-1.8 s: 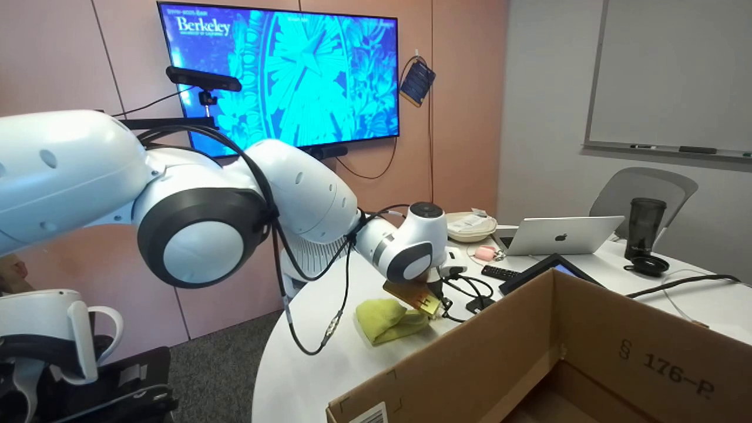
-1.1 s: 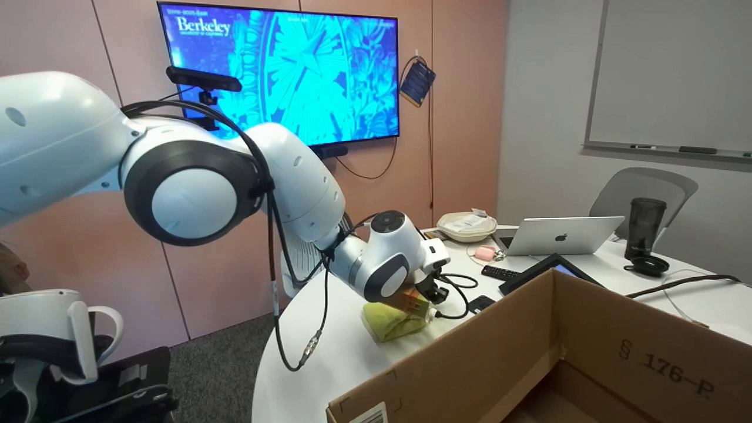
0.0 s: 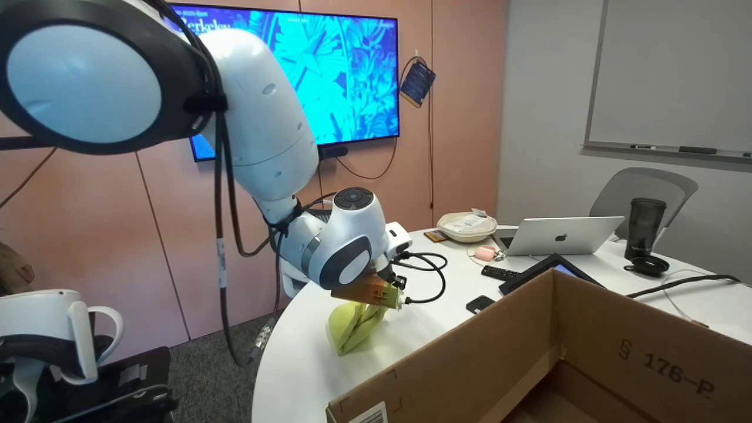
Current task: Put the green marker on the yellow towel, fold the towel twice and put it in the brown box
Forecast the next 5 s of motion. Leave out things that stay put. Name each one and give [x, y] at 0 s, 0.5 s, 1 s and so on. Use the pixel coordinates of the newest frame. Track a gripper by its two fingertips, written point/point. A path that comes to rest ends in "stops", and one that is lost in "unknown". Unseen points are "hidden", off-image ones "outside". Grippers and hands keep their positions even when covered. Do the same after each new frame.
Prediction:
yellow towel: [356, 325] [362, 329] [355, 330] [332, 334] [308, 339] [302, 342] [337, 338] [374, 332] [399, 329] [411, 326] [406, 323]
gripper: [385, 297]/[383, 297] [392, 299]/[389, 299] [379, 304]/[376, 304] [357, 303]/[354, 303] [321, 314]/[318, 314] [330, 320]/[329, 320] [369, 311]/[367, 310] [406, 299]/[405, 298] [437, 297]/[436, 296] [447, 302]/[446, 301] [436, 281]/[435, 280]

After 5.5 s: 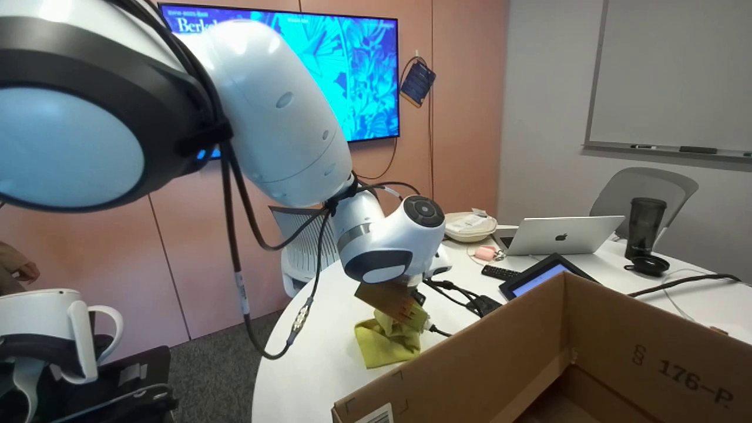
yellow towel: [388, 340] [365, 349] [357, 354] [351, 358] [353, 354] [354, 353] [354, 352] [354, 352] [353, 352] stops
gripper: [393, 307]/[391, 306] [337, 345]/[335, 344] [333, 352]/[326, 348] [347, 346]/[319, 333] [362, 328]/[327, 313] [368, 318]/[340, 300] [370, 335]/[346, 317] [362, 347]/[341, 329] [367, 355]/[347, 336] [367, 356]/[353, 344] [364, 354]/[361, 351]

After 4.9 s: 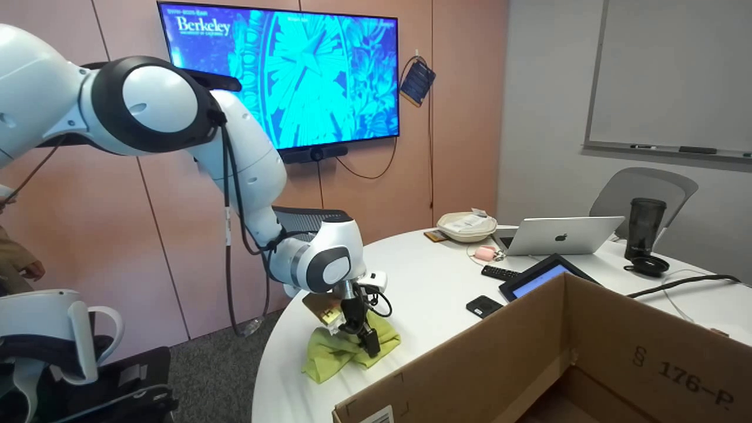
yellow towel: [349, 348] [358, 346] [369, 294] [380, 240] [407, 204] [484, 252] [552, 333] [582, 376] hidden hidden hidden
gripper: [364, 354]/[360, 351] [369, 346]/[368, 345] [389, 319]/[388, 318] [412, 265]/[410, 264] [420, 204]/[418, 203] [498, 263]/[496, 261] [571, 352]/[568, 348] outside/[617, 421] outside/[622, 418] outside/[622, 395] [647, 351]/[595, 297]

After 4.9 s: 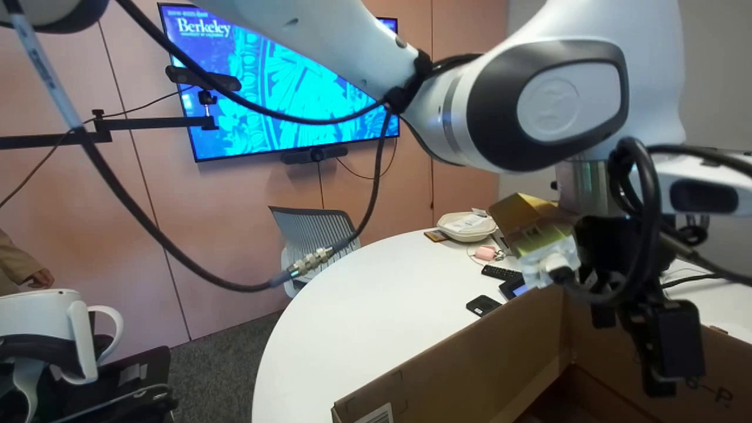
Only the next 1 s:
gripper: [664, 400]/[609, 335] [557, 239]/[518, 210] [421, 164]/[400, 149]

